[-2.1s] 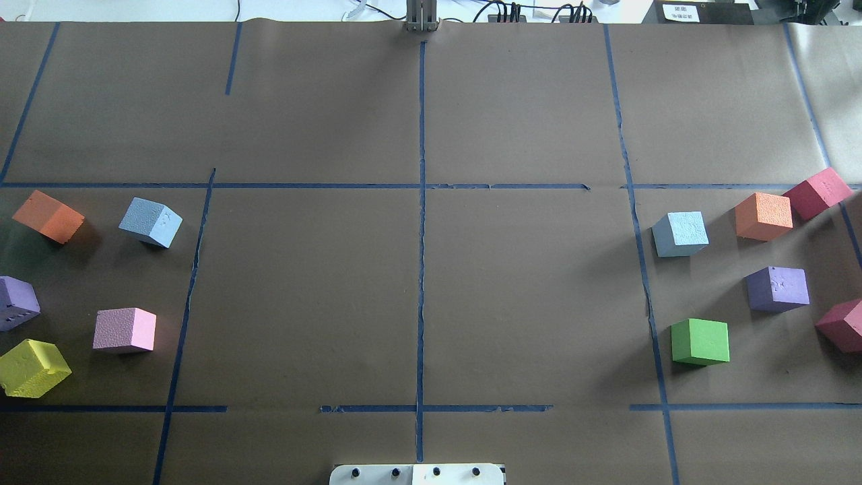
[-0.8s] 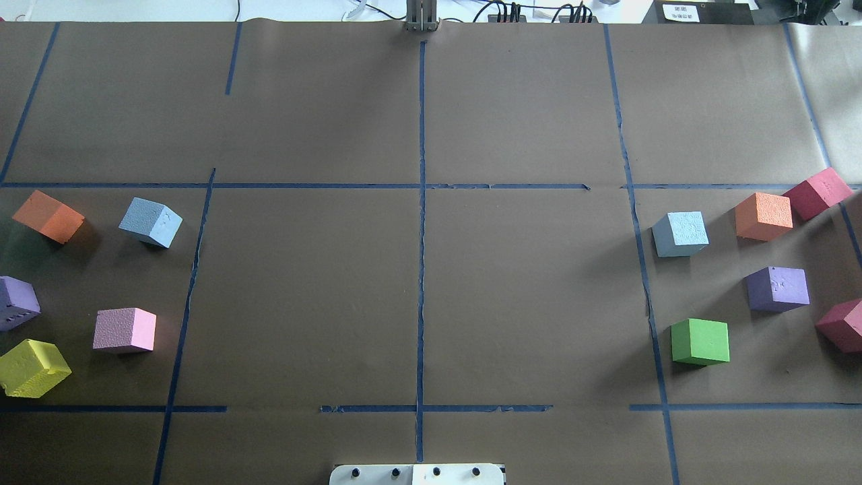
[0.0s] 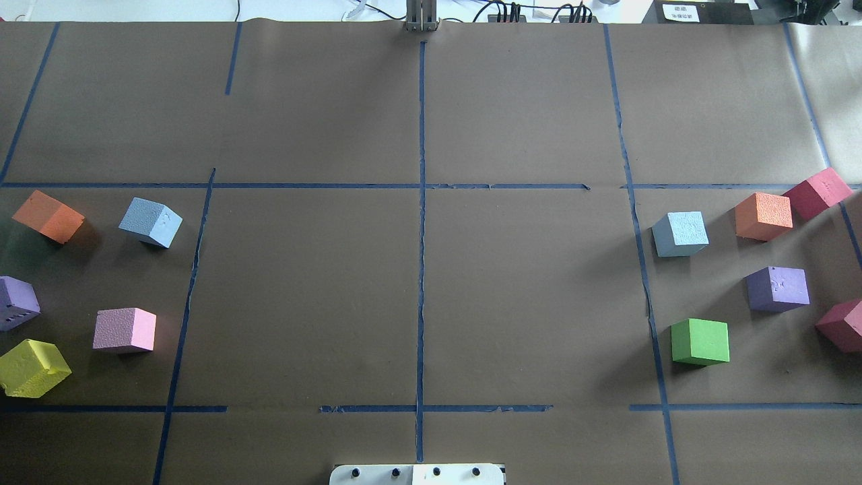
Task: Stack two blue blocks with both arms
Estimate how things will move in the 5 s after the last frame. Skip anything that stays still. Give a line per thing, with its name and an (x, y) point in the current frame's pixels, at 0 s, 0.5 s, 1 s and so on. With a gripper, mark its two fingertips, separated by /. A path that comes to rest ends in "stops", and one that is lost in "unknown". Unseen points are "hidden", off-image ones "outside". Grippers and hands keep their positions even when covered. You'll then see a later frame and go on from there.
light blue block: (680, 233) (680, 233) (680, 233) (680, 233) (680, 233) (679, 231) (659, 216) (604, 205) (518, 221) (433, 236) (412, 241)
robot's right gripper: outside (794, 146)/(848, 144) (718, 187)/(769, 185) (684, 218)/(732, 214) (663, 232)/(709, 226) (661, 237)/(703, 232) (637, 214)/(666, 211) (512, 217)/(545, 219) (407, 228)/(437, 233) (401, 238)/(429, 243) (397, 238)/(435, 245)

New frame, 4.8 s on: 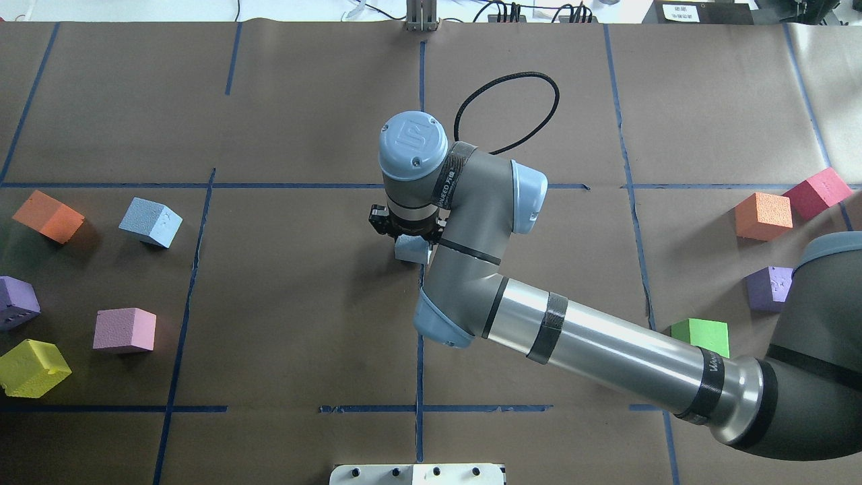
light blue block: (149, 222) (149, 222) (149, 222) (149, 222) (149, 222) (149, 222) (149, 222) (149, 222) (153, 220) (177, 202) (201, 185)
robot's left gripper: outside outside outside outside/(3, 192) (60, 202)/(116, 211) (111, 208)/(161, 218) (126, 211)/(173, 221) (133, 217)/(179, 228) (142, 224)/(178, 232) (154, 214)/(182, 219) (192, 184)/(224, 188)
robot's right gripper: (402, 240)/(431, 245) (389, 222)/(438, 231) (414, 151)/(470, 164) (538, 95)/(600, 100) (692, 74)/(754, 68) (769, 90)/(830, 79) (792, 97)/(852, 88) (796, 98)/(857, 88) (799, 95)/(860, 86) (826, 110)/outside outside

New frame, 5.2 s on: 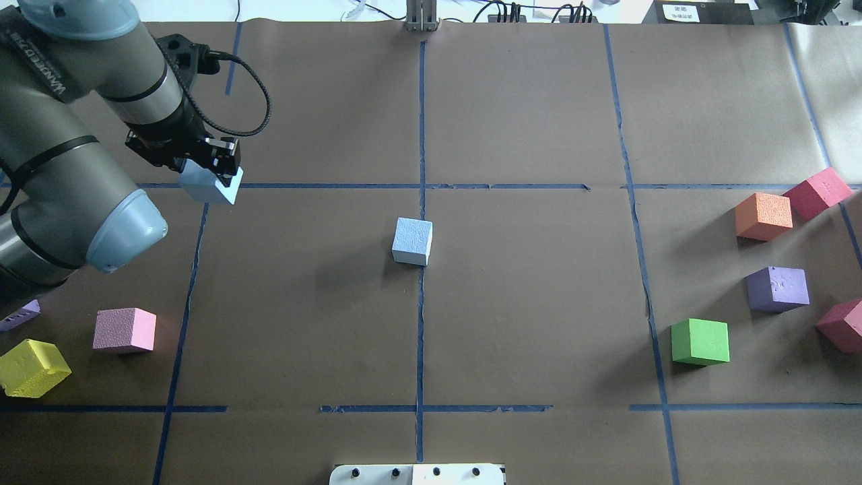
light blue block: (210, 179) (289, 187) (360, 212) (397, 225) (409, 224) stops
robot's left gripper: (213, 176)/(245, 179) (280, 186)/(313, 187) (352, 217)/(384, 220) (386, 227)/(417, 231) (396, 224)/(426, 228) (397, 223)/(427, 227) (399, 222)/(428, 226) (396, 225)/(428, 229) (390, 225)/(442, 232) (391, 214)/(446, 220) (329, 184)/(390, 190)

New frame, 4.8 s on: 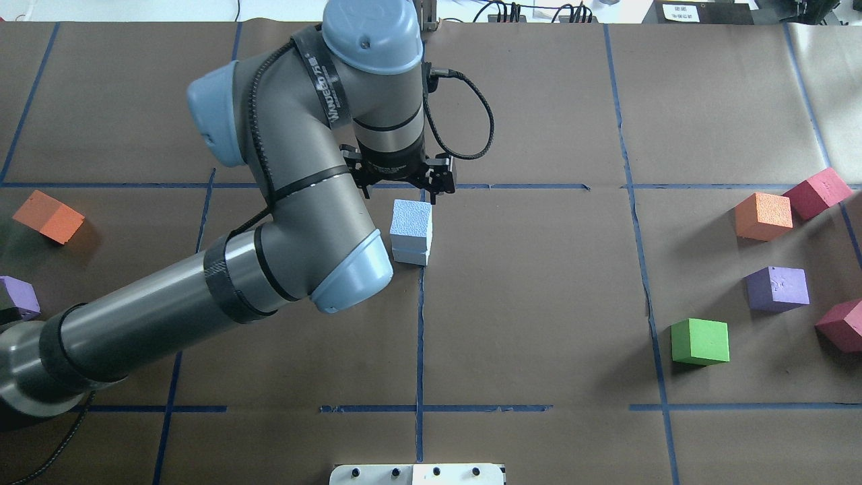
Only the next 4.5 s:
robot's left gripper: (372, 196)/(431, 201) (259, 165)/(319, 173) (80, 114)/(138, 130) outside outside outside stops

